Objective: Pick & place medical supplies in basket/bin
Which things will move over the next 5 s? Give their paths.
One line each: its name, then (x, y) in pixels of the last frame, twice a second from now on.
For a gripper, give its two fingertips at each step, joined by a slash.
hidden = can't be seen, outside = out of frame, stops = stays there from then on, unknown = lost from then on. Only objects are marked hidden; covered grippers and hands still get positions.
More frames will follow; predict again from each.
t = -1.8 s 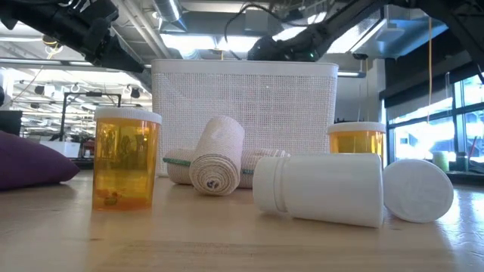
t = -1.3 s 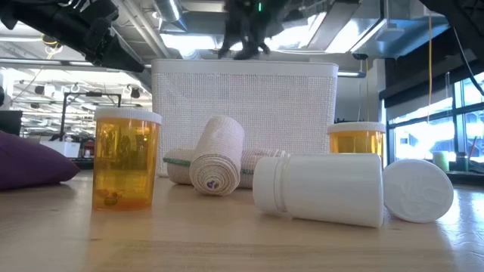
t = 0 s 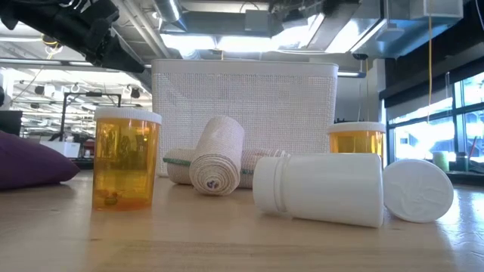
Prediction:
robot's left gripper: (144, 72)/(144, 71) (144, 72)/(144, 72) (144, 73)/(144, 73) (144, 73)/(145, 73) (145, 77)/(145, 77) (145, 79)/(146, 79) (145, 79)/(146, 79) (144, 81)/(144, 81) stops
robot's right gripper: outside/(333, 1) outside/(321, 12) outside/(329, 19) (350, 57)/(379, 66) (343, 70)/(370, 77) (332, 86)/(364, 91) (364, 110)/(384, 108) (347, 127)/(367, 125) (333, 127)/(361, 127) (334, 124)/(368, 126) (332, 110)/(368, 116)

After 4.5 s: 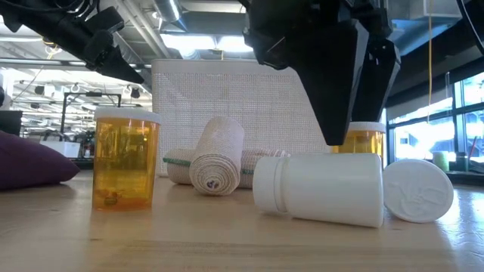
amber pill bottle with white cap: (356, 161) (356, 161) (356, 161) (356, 161) (355, 161) (356, 161) (338, 136) (266, 60) (217, 18) (242, 42) hidden
white pill bottle: (414, 190) (414, 190) (414, 190) (414, 190) (412, 190) (413, 190) (411, 190) (396, 189) (377, 187) (365, 185) (360, 184)
robot's right gripper: (334, 124)/(368, 126) (332, 110)/(368, 116) (337, 131)/(370, 138) (341, 140)/(374, 150) (345, 141)/(369, 148) (343, 141)/(361, 147) (341, 122)/(360, 132) (230, 13)/(251, 41) outside (250, 59)/(258, 65) (268, 122)/(275, 123)

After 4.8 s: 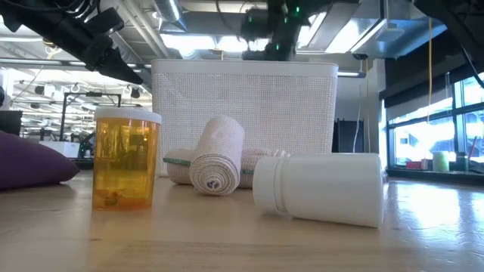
robot's right gripper: (262, 102)/(269, 105) (275, 138)/(283, 139) (278, 142)/(287, 143) (277, 140)/(286, 144) (277, 140)/(286, 144) (277, 140)/(286, 144) (277, 139)/(290, 145) (265, 108)/(280, 117) outside/(239, 17) outside outside

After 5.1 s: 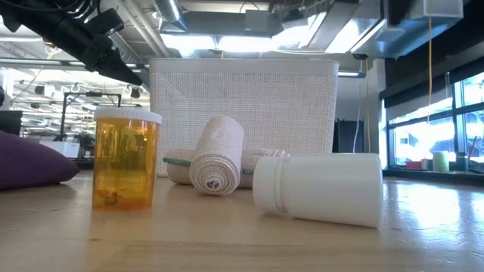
white pill bottle: hidden hidden hidden hidden (474, 167) (439, 60) hidden (259, 44) hidden hidden hidden
robot's right gripper: outside/(402, 6) outside outside outside outside (372, 29)/(376, 30) outside (245, 55)/(249, 57) (240, 109)/(244, 110) (241, 126)/(247, 128) (238, 126)/(246, 130)

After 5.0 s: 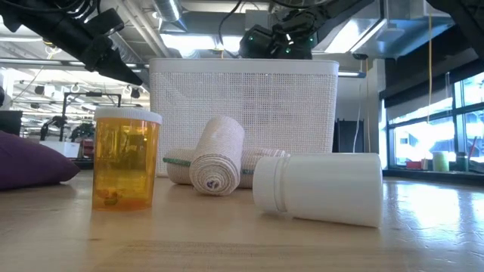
robot's left gripper: (142, 84)/(142, 84) (142, 84)/(142, 84) (142, 84)/(142, 84) (142, 84)/(142, 84) (142, 83)/(143, 83) (143, 83)/(143, 83) (143, 83)/(143, 83) (146, 78)/(146, 77) (160, 44)/(158, 40) outside outside
robot's right gripper: (238, 126)/(246, 130) (235, 124)/(248, 131) (208, 29)/(218, 42) outside outside (392, 21)/(401, 24) (389, 31)/(397, 30) (389, 31)/(397, 30) (390, 35)/(399, 34) stops

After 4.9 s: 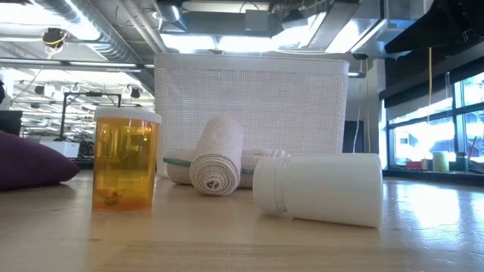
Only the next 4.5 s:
robot's left gripper: outside outside (240, 20)/(221, 20) (251, 15)/(236, 10) (244, 24)/(226, 20) (241, 35)/(210, 32) (247, 23)/(217, 15) (258, 73)/(213, 92) (244, 96)/(197, 117) (233, 148)/(197, 161)

